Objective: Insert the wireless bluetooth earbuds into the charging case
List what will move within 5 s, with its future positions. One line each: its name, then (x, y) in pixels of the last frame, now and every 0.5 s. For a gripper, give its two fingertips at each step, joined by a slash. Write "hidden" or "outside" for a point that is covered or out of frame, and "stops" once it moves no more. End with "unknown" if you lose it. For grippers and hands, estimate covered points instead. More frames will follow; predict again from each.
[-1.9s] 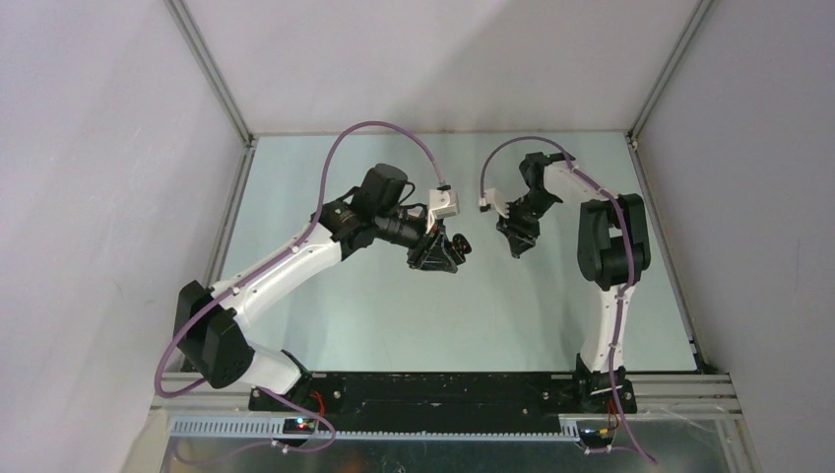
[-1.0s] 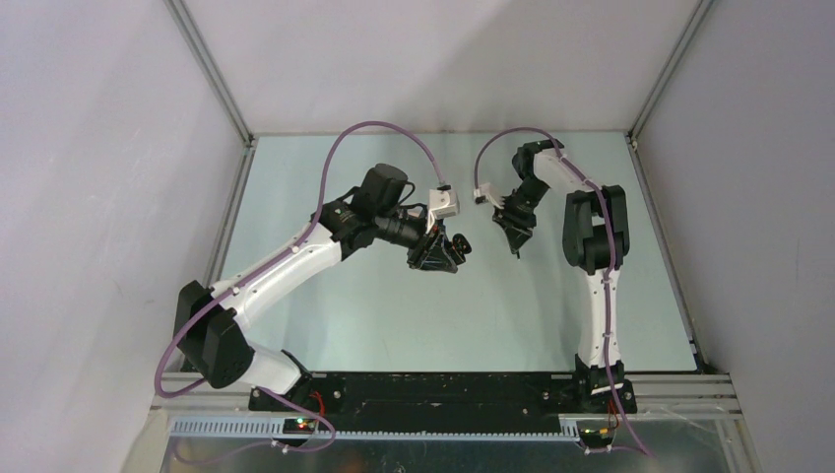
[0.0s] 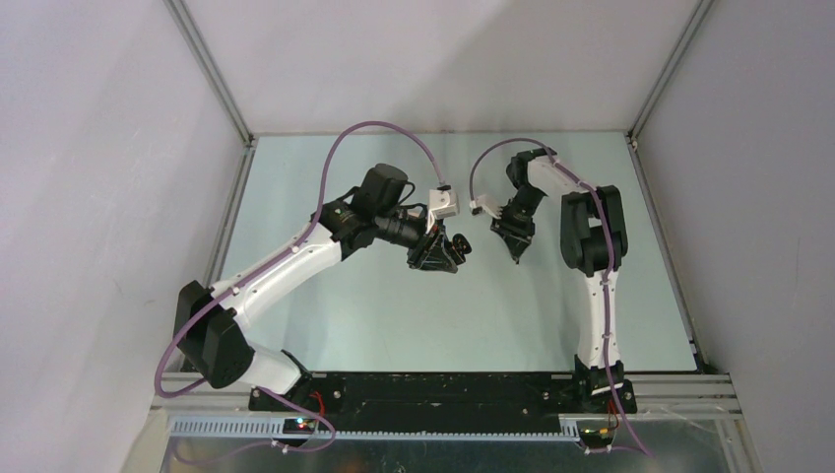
black charging case: (458, 247) (459, 246) (463, 241) (466, 239) (454, 232) (434, 226) stops
black earbud: (517, 259) (516, 257) (520, 227) (512, 200) (486, 213) (476, 216) hidden hidden hidden hidden hidden
robot's left gripper: (458, 262)/(458, 269) (458, 262)/(458, 269) (464, 257)/(465, 264) (471, 257)/(471, 263) (460, 243)/(460, 249) (445, 235)/(443, 244) (451, 244)/(449, 253) stops
robot's right gripper: (514, 259)/(515, 254) (513, 259)/(513, 257) (520, 222)/(521, 219) (511, 192)/(514, 188) (489, 210)/(490, 205) (473, 218)/(474, 212) (452, 233)/(452, 228) (450, 232)/(450, 227) (447, 233)/(447, 228) (447, 230)/(447, 225) (447, 226)/(448, 220)

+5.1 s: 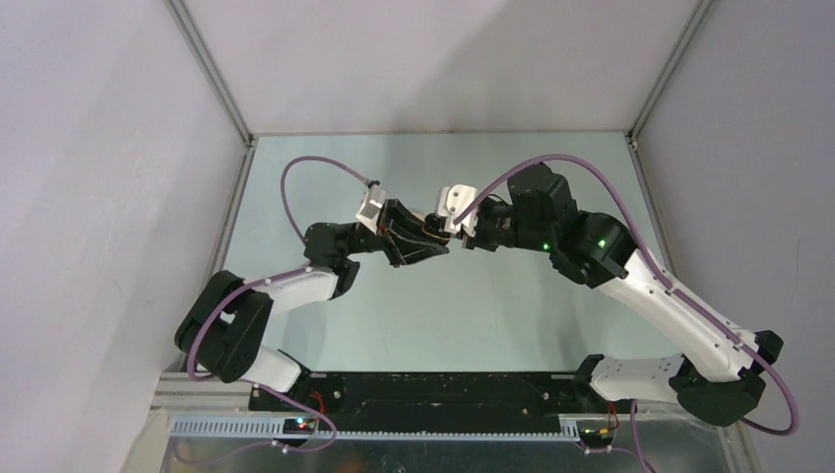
black charging case: (437, 227) (435, 224) (432, 222) (422, 217) (412, 213) (372, 205) (311, 206) (278, 206) (273, 204) stops
robot's left gripper: (450, 239)/(449, 247) (449, 236)/(448, 244) (446, 233)/(446, 241) (445, 231)/(445, 239) (442, 231)/(442, 239) (390, 205)/(391, 214) (315, 204)/(320, 213) (290, 210)/(297, 217) (286, 206)/(292, 213) stops
robot's right gripper: (447, 224)/(448, 219) (444, 223)/(445, 217) (441, 225)/(442, 220) (439, 229)/(440, 222) (462, 236)/(472, 183) (434, 200)/(452, 165) (344, 211)/(360, 184) (309, 241)/(324, 219) (281, 228)/(302, 214) (284, 253)/(304, 244) (286, 255)/(301, 250)

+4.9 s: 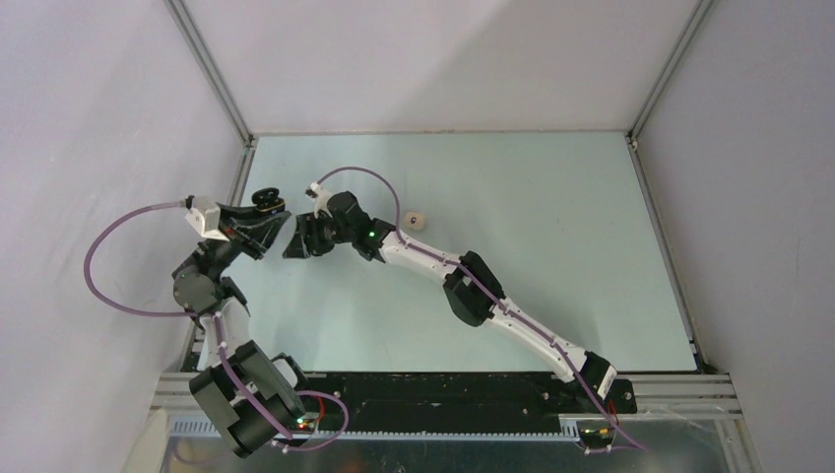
black charging case: (267, 201) (267, 201) (267, 201) (267, 201) (267, 201) (267, 201) (266, 200) (265, 200) (266, 201) (306, 201) (377, 206)
black earbud: (317, 252) (317, 255) (316, 258) (316, 261) (316, 264) (316, 265) (315, 269) (312, 276) (335, 266) (437, 209) (496, 213)
robot's left gripper: (281, 204)/(287, 210) (281, 204)/(287, 210) (281, 204)/(287, 210) (281, 205)/(287, 210) (281, 204)/(287, 210) (281, 204)/(287, 210) (280, 203)/(286, 208) (279, 203)/(285, 208) (280, 203)/(287, 209) (320, 203)/(325, 210) (388, 218)/(390, 226)
robot's right gripper: (285, 255)/(300, 249) (288, 252)/(305, 247) (295, 254)/(311, 251) (306, 262)/(318, 257) (303, 265)/(317, 258) (303, 265)/(315, 258) (304, 269)/(311, 264) (306, 274)/(309, 272) (330, 263)/(333, 261) (448, 197)/(451, 196) (496, 207)/(499, 207)

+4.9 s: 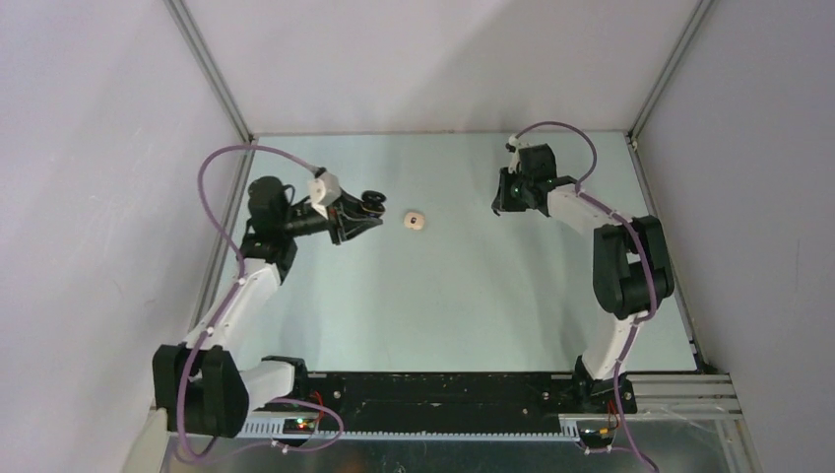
black charging case: (373, 203) (407, 232) (407, 238) (406, 244) (405, 251) stops
black earbud: (496, 212) (500, 222) (500, 227) stops
robot's left gripper: (380, 212)/(383, 220) (413, 243)/(412, 252) (413, 248)/(412, 257) (411, 253)/(411, 262) (410, 260)/(408, 269) (409, 260)/(408, 269) (409, 262)/(408, 271) stops
robot's right gripper: (495, 206)/(498, 205) (497, 216)/(502, 217) (494, 221)/(503, 222) (503, 206)/(514, 197) (505, 192)/(511, 181) (485, 210)/(488, 200) (500, 221)/(502, 213) (509, 220)/(512, 212) (514, 205)/(519, 189) (511, 233)/(508, 215) (508, 235)/(502, 219)

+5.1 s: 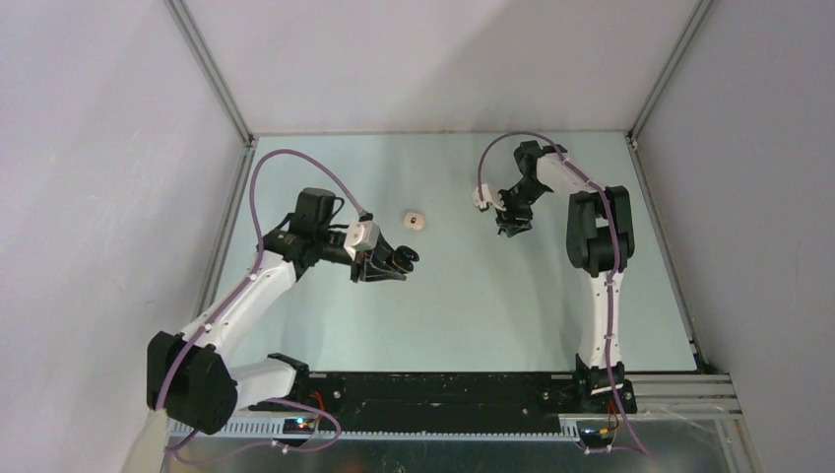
black charging case: (404, 257) (404, 257) (404, 259) (404, 259) (404, 260) (404, 260) (404, 260) (404, 261) (416, 237) (421, 221) (426, 231)
robot's left gripper: (409, 267)/(407, 277) (409, 267)/(407, 276) (409, 268)/(407, 277) (409, 268)/(407, 278) (409, 269)/(407, 278) (409, 269)/(407, 278) (409, 269)/(406, 279) (409, 269)/(407, 278) (420, 247)/(421, 255) (427, 233)/(429, 240) (437, 240)/(438, 246)
robot's right gripper: (508, 236)/(503, 220) (506, 235)/(502, 223) (504, 232)/(502, 226) (509, 235)/(506, 224) (504, 235)/(502, 226) (508, 237)/(505, 227) (504, 235)/(501, 226) (504, 234)/(502, 230) (501, 216)/(501, 211) (465, 207)/(466, 201) (449, 214)/(451, 208)

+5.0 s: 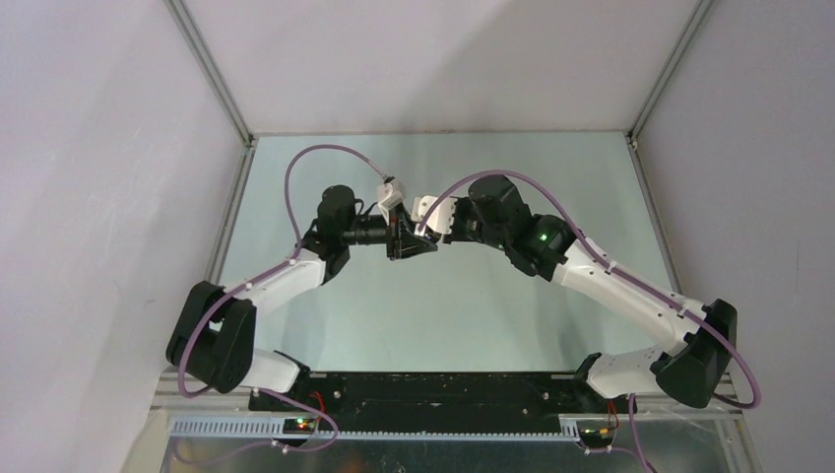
robot's right gripper: (450, 213)/(451, 207) (440, 223)/(441, 217) (436, 227)/(437, 221) (434, 228)/(435, 223) (431, 233)/(431, 227) (430, 237)/(431, 228) (430, 241)/(433, 221) (427, 255)/(428, 232) (436, 247)/(437, 222) (442, 235)/(445, 210) (434, 238)/(437, 213)

